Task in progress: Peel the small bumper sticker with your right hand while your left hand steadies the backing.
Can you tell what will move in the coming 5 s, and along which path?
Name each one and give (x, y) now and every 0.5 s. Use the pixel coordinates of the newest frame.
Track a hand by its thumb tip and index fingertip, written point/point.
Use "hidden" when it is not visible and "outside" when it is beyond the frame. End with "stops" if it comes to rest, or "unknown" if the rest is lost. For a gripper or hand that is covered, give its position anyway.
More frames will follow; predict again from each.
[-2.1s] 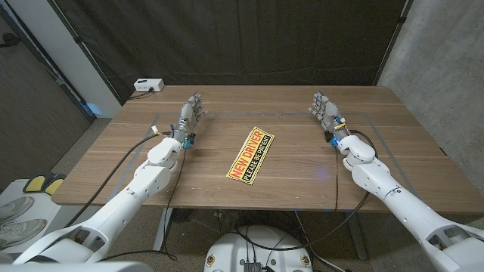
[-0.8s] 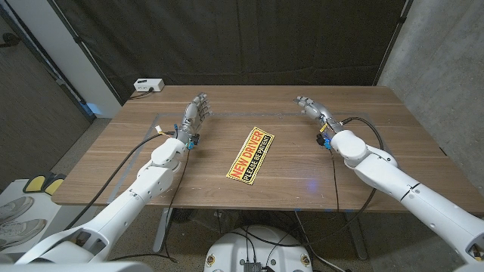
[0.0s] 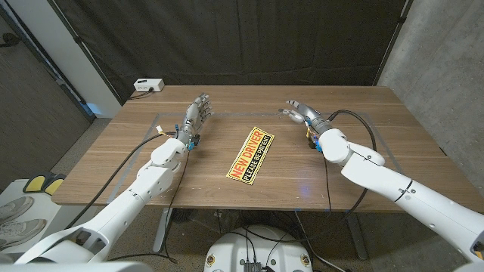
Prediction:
right robot hand: (280, 110)/(287, 102) (274, 117)/(282, 107) (269, 124)/(278, 111) (266, 131)/(275, 116) (264, 135)/(273, 120) (263, 138)/(272, 124) (260, 141)/(270, 128) (259, 144)/(269, 131) (262, 147)/(268, 134) (263, 148)/(268, 136) (257, 147)/(268, 137)

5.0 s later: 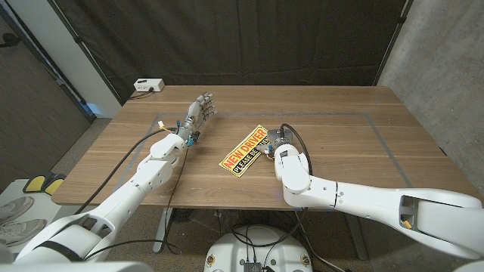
yellow NEW DRIVER bumper sticker: (249, 151) (253, 152) (258, 152) (255, 145) (254, 127) (254, 116) (253, 117) (253, 116) stops
left robot hand: (203, 100)/(210, 94) (202, 100)/(210, 94) (203, 101)/(212, 94) (208, 102)/(218, 96) (214, 102)/(224, 96) (225, 102)/(237, 97) (232, 102)/(243, 94) (234, 101)/(243, 92) (237, 99)/(245, 92) stops
right robot hand: (257, 147)/(268, 137) (259, 147)/(265, 136) (262, 144)/(262, 136) (260, 135)/(261, 128) (261, 121)/(263, 113) (262, 115)/(264, 107) (261, 115)/(263, 107) stops

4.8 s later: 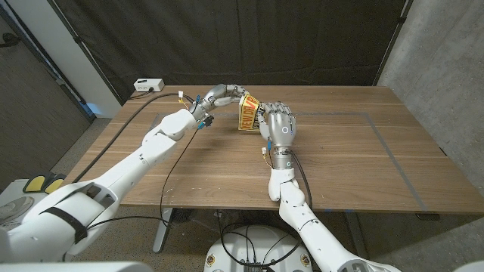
yellow NEW DRIVER bumper sticker: (252, 113) (251, 113) (246, 114) (253, 116) (231, 119) (236, 119) (240, 120) (243, 124) (246, 126) (247, 125) (247, 122)
left robot hand: (240, 99)/(246, 93) (240, 98)/(245, 92) (238, 95)/(243, 90) (237, 93)/(241, 88) (235, 91)/(240, 87) (243, 91)/(248, 87) (250, 91)/(256, 88) (258, 97)/(263, 93) (264, 99)/(268, 96) stops
right robot hand: (259, 113)/(262, 104) (259, 112)/(262, 104) (255, 110)/(262, 100) (266, 111)/(268, 98) (271, 104)/(275, 99) (266, 107)/(270, 96) (262, 108)/(266, 95) (263, 110)/(266, 95) (264, 109)/(267, 97) stops

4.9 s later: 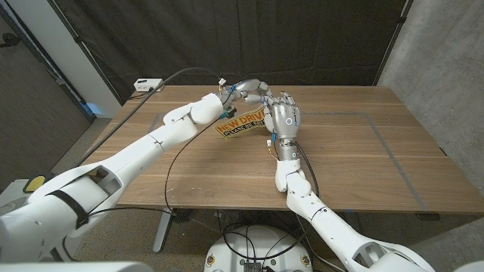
robot's left hand: (270, 99) (263, 94) (259, 94) (261, 97) (271, 98) stops
robot's right hand: (265, 101) (266, 104) (269, 105) (276, 105) (275, 103) (277, 102) (276, 103) (273, 102) stops

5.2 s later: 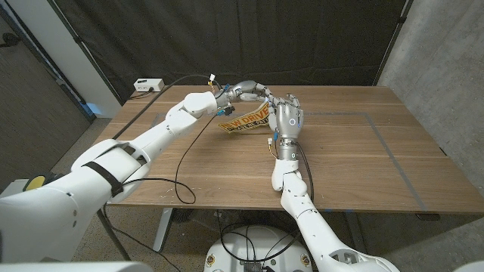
yellow NEW DRIVER bumper sticker: (250, 119) (254, 120) (257, 120) (262, 119) (266, 119) (265, 120) (261, 118) stops
left robot hand: (265, 99)/(271, 96) (261, 95)/(267, 94) (258, 93)/(264, 91) (255, 91)/(260, 89) (252, 90)/(258, 88) (251, 90)/(258, 87) (256, 88)/(263, 81) (265, 91)/(275, 80) (266, 92)/(277, 85) (260, 92)/(272, 87) (262, 92)/(273, 88)
right robot hand: (270, 105)/(271, 98) (273, 104)/(273, 98) (275, 104)/(274, 97) (279, 104)/(280, 98) (284, 105)/(286, 98) (285, 104)/(287, 97) (279, 101)/(280, 93) (275, 100)/(277, 92) stops

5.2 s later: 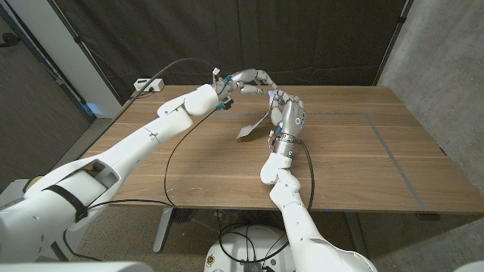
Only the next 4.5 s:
left robot hand: (265, 92)/(276, 88) (262, 93)/(268, 92) (260, 93)/(264, 96) (255, 97)/(259, 100) (259, 99)/(264, 100) (263, 99)/(269, 97) (265, 97)/(270, 94) (259, 97)/(265, 96) (263, 96)/(269, 91) (263, 98)/(269, 95)

